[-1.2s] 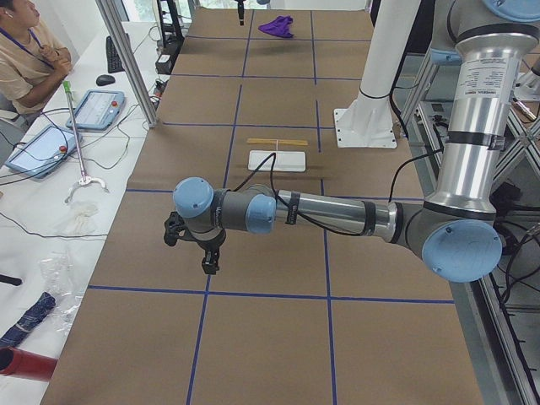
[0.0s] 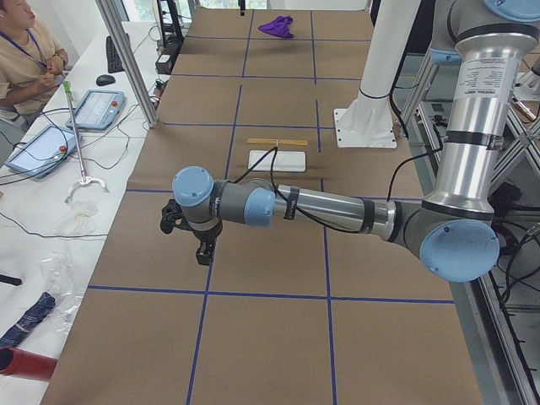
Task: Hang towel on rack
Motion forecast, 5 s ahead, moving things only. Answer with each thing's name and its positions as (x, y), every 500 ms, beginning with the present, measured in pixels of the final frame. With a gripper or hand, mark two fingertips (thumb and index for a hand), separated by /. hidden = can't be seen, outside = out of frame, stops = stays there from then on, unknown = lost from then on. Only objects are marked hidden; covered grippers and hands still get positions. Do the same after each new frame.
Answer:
purple towel: (278, 27) (278, 27) (278, 27) (278, 27) (278, 27) (278, 27) (278, 28) (279, 31) (269, 46) (257, 63) (255, 82)
human hand on the left: (51, 75)/(59, 79) (48, 82)/(56, 86) (46, 90)/(54, 93) (44, 97)/(51, 99) (44, 98)/(51, 99) (45, 98)/(51, 98) (44, 98)/(51, 97) (41, 96)/(49, 96) outside outside outside
human hand on the right: (52, 64)/(49, 71) (52, 70)/(48, 78) (51, 76)/(47, 84) (51, 82)/(46, 91) (51, 84)/(47, 92) (52, 86)/(47, 94) (52, 87)/(47, 94) (52, 86)/(46, 93) outside outside outside
robot's left gripper: (209, 257)/(217, 229) (208, 254)/(217, 226) (207, 251)/(217, 223) (208, 250)/(217, 223) (208, 251)/(217, 223) (207, 250)/(217, 222) (207, 248)/(217, 220) (206, 243)/(216, 215) (205, 221)/(217, 195) (221, 179)/(225, 155) (228, 152)/(227, 129)
robot's right gripper: (258, 30)/(257, 21) (276, 37)/(275, 29) (284, 49)/(283, 42) (287, 52)/(287, 46) (291, 53)/(291, 47) (293, 55)/(292, 50) (294, 54)/(294, 53) (293, 50)/(293, 50) (280, 39)/(280, 39) (259, 46)/(259, 46) (247, 67)/(247, 67)

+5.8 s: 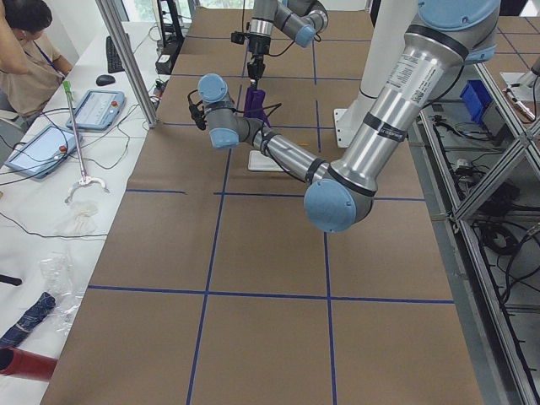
purple towel: (255, 111) (252, 113) (249, 115) (246, 116) (246, 116) (246, 116) (249, 115) (256, 118) (262, 131) (268, 144) (269, 149)
human hand on the left: outside outside outside (49, 49)/(56, 50) (60, 55)/(69, 62) (64, 59)/(72, 64) (67, 63)/(74, 67) stops
robot's left gripper: (231, 128)/(223, 110) (241, 119)/(230, 103) (246, 114)/(235, 100) (245, 111)/(239, 103) (242, 108)/(242, 107) (243, 107)/(242, 107) (245, 108)/(244, 108) (258, 111)/(258, 111) (269, 132)/(269, 131) (265, 142)/(265, 141) (253, 159)/(252, 143)
robot's right gripper: (244, 90)/(245, 90) (243, 89)/(244, 90) (236, 85)/(236, 85) (233, 84)/(234, 84) (233, 84)/(234, 84) (234, 81)/(238, 84) (240, 65)/(250, 73) (238, 55)/(248, 62) (237, 53)/(247, 60) (236, 53)/(246, 59) (233, 49)/(243, 55)

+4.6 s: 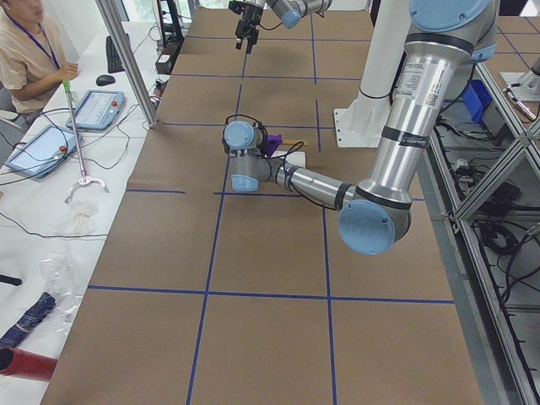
robot's left gripper: (263, 144)/(263, 143) (252, 162)/(250, 143) (232, 197)/(237, 173) (212, 254)/(222, 229) (204, 280)/(216, 254) (204, 274)/(217, 247) (207, 274)/(219, 248) (207, 272)/(218, 245) (208, 273)/(219, 246) (215, 275)/(224, 247) (223, 277)/(229, 248)
robot's right gripper: (236, 52)/(246, 58) (232, 49)/(243, 54) (237, 40)/(245, 42) (249, 35)/(253, 31) (253, 27)/(254, 22) (255, 25)/(255, 20) (255, 26)/(254, 20) (253, 26)/(252, 20) (253, 26)/(251, 21) (255, 28)/(254, 22) (262, 30)/(260, 25)

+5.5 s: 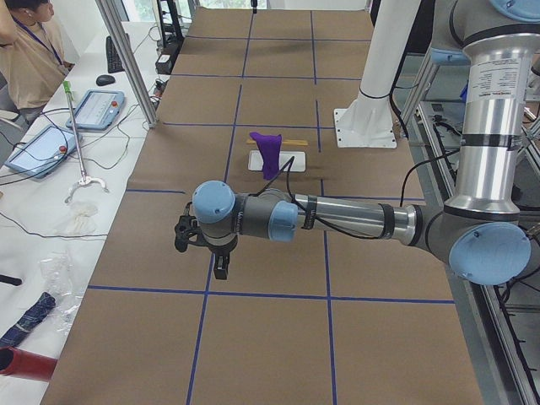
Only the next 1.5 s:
robot's left gripper: (223, 274)/(227, 244) (220, 285)/(227, 255) (208, 274)/(218, 245) (207, 273)/(216, 244)

